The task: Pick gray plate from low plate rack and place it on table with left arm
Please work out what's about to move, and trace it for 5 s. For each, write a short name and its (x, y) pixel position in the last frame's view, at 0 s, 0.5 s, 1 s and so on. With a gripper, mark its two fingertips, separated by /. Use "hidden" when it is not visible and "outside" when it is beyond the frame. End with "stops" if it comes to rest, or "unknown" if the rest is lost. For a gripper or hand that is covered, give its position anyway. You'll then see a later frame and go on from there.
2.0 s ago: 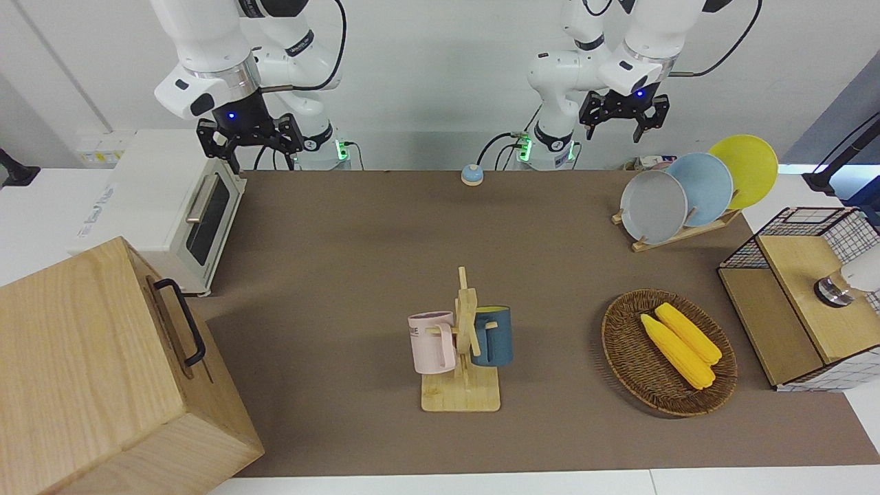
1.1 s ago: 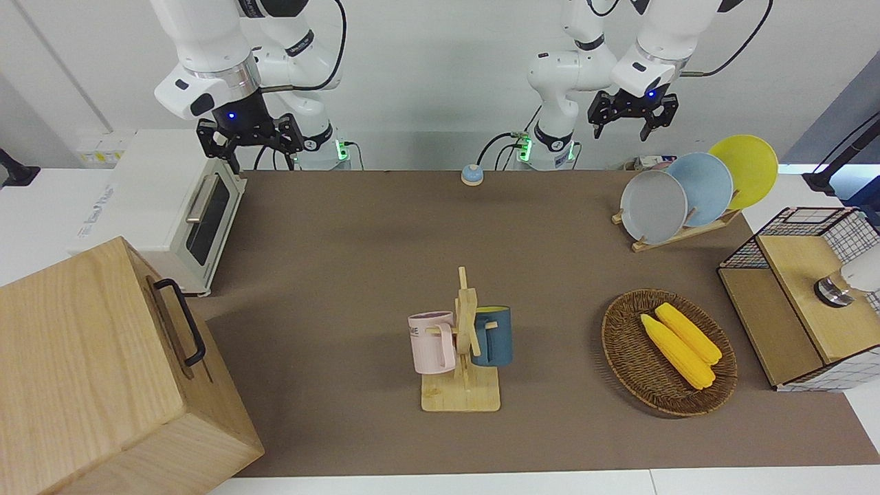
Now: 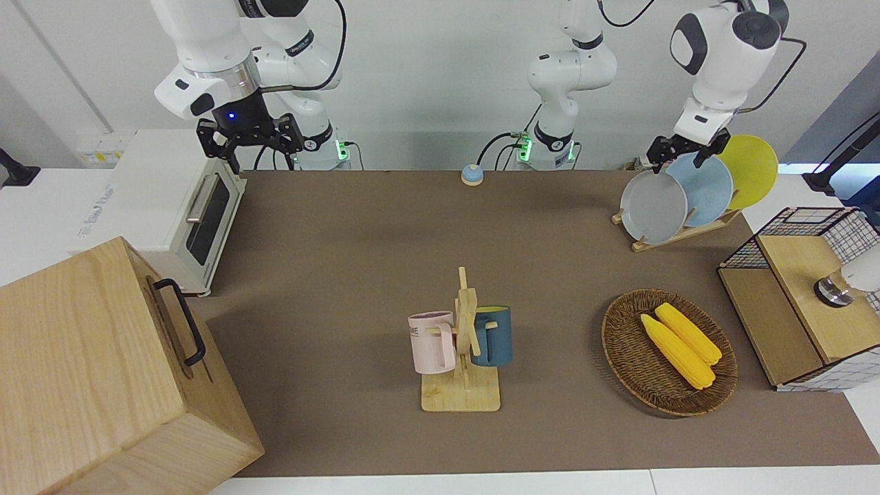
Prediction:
gray plate: (653, 206) (653, 206) (653, 206) (653, 206) (653, 206) (653, 206) (654, 202) (655, 186) (639, 176) (603, 175) (572, 177)
robot's left gripper: (657, 171)/(695, 165) (651, 193)/(687, 188) (648, 199)/(684, 194) (649, 199)/(682, 195) (658, 200)/(670, 199) (663, 200)/(665, 199) (663, 198)/(665, 197) (670, 174)/(672, 174) (651, 164)/(653, 164) (617, 166)/(619, 166) (586, 170)/(588, 171)

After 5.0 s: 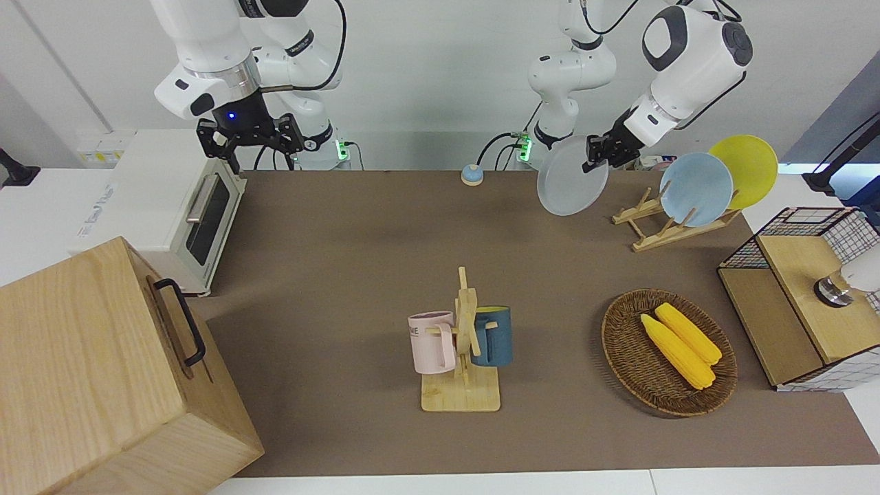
gray plate: (572, 177) (566, 189) (568, 204) (563, 215) (559, 218) (559, 222) (559, 226) stops
robot's left gripper: (586, 170)/(588, 171) (579, 185)/(581, 186) (584, 203)/(586, 204) (576, 216)/(578, 217) (572, 219)/(574, 220) (564, 216)/(578, 223) (569, 217)/(596, 229) (579, 227)/(608, 237) (589, 225)/(624, 230) (612, 193)/(652, 200) (622, 168)/(665, 173)

